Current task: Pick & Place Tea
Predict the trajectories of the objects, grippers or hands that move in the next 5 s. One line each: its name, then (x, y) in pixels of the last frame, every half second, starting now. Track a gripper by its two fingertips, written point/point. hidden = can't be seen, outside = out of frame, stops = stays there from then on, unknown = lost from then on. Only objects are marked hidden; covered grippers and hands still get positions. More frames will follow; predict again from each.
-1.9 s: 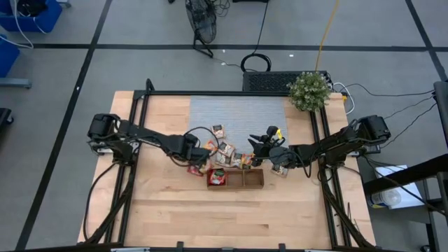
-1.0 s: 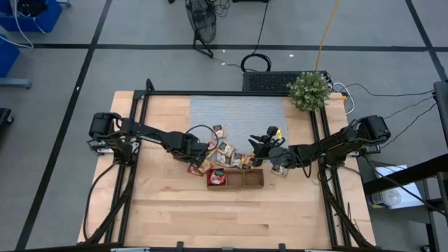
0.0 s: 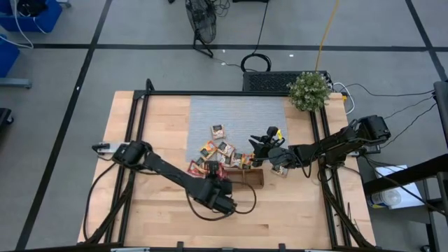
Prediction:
wooden three-compartment box: (235, 178) (235, 178) (235, 178) (235, 178) (235, 178) (235, 178) (245, 180) (250, 181) (248, 180) (243, 175) (238, 171)
robot's left gripper: (216, 176)/(216, 176) (219, 180)/(219, 182) (218, 177)/(219, 184) (218, 178)/(219, 186) (219, 175)/(220, 183) (216, 173)/(217, 181) (221, 177)/(222, 185) (224, 183)/(225, 190) (224, 181)/(226, 188) (218, 176)/(218, 180) (216, 172)/(216, 173)

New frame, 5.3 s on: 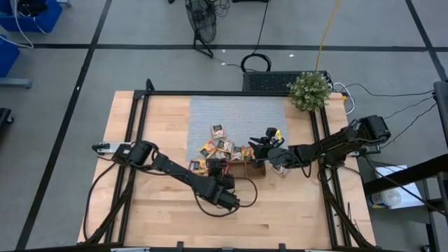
robot's left gripper: (219, 171)/(219, 172) (218, 170)/(219, 176) (218, 171)/(219, 178) (219, 171)/(220, 178) (217, 177)/(218, 178) (220, 177)/(220, 177) (219, 180)/(219, 180) (222, 179)/(222, 180) (220, 175)/(220, 175) (222, 182)/(222, 182) (224, 181)/(224, 181)

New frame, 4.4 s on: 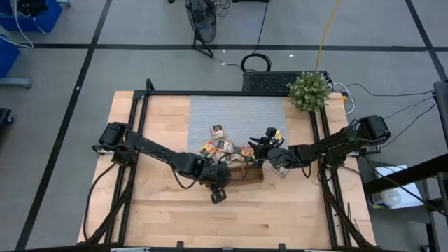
red tea packet: hidden hidden hidden hidden hidden hidden hidden hidden (194, 170) (195, 166) (209, 165)
robot's left gripper: (224, 183)/(224, 183) (224, 181)/(224, 181) (224, 183)/(224, 183) (224, 182)/(224, 183) (225, 175)/(225, 175) (197, 167)/(202, 171) (188, 167)/(196, 172) (189, 168)/(193, 171) (191, 171)/(191, 171) (189, 159)/(189, 159) (207, 157)/(207, 157)

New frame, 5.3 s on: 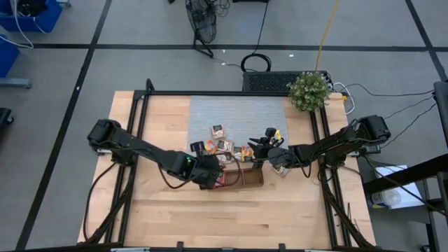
red tea packet: (219, 176) (219, 193) (217, 206) stops
robot's left gripper: (213, 160)/(213, 160) (210, 162)/(210, 162) (210, 169)/(210, 169) (209, 170)/(210, 173) (208, 169)/(208, 176) (206, 168)/(206, 173) (206, 169)/(206, 169) (203, 167)/(203, 167) (202, 168)/(202, 168) (203, 172)/(203, 172) (205, 176)/(205, 176)

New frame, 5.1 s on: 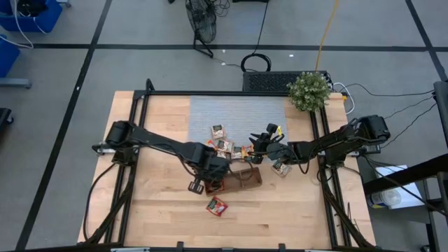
red tea packet: (217, 206) (217, 206) (217, 206) hidden hidden hidden hidden (211, 171) (209, 170) (211, 175) (212, 177)
robot's left gripper: (204, 176)/(204, 176) (208, 171)/(207, 175) (219, 187)/(217, 194) (220, 205)/(218, 215) (221, 210)/(220, 219) (220, 224)/(219, 225) (217, 208)/(217, 209) (211, 172)/(211, 172) (207, 173)/(207, 173) (210, 173)/(210, 173) (208, 180)/(208, 180)

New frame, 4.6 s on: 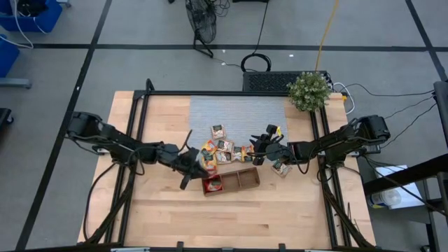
wooden three-compartment box: (231, 181) (231, 181) (231, 181) (230, 181) (230, 181) (230, 181) (230, 181) (230, 181) (228, 177) (227, 171) (227, 171)
red tea packet: (214, 184) (214, 185) (214, 186) (213, 186) (213, 186) (213, 186) (213, 186) (213, 186) (211, 181) (209, 173) (209, 173)
red tea packet: (211, 176) (212, 177) (212, 178) (213, 178) (212, 178) (212, 178) (212, 179) (212, 180) (211, 174) (209, 165) (209, 163)
robot's left gripper: (210, 176)/(210, 176) (209, 180)/(208, 180) (210, 178)/(210, 179) (212, 181)/(212, 181) (212, 181)/(211, 182) (212, 179)/(211, 183) (211, 180)/(210, 184) (209, 183)/(208, 186) (207, 186)/(207, 186) (207, 166)/(207, 167) (200, 157)/(200, 158)

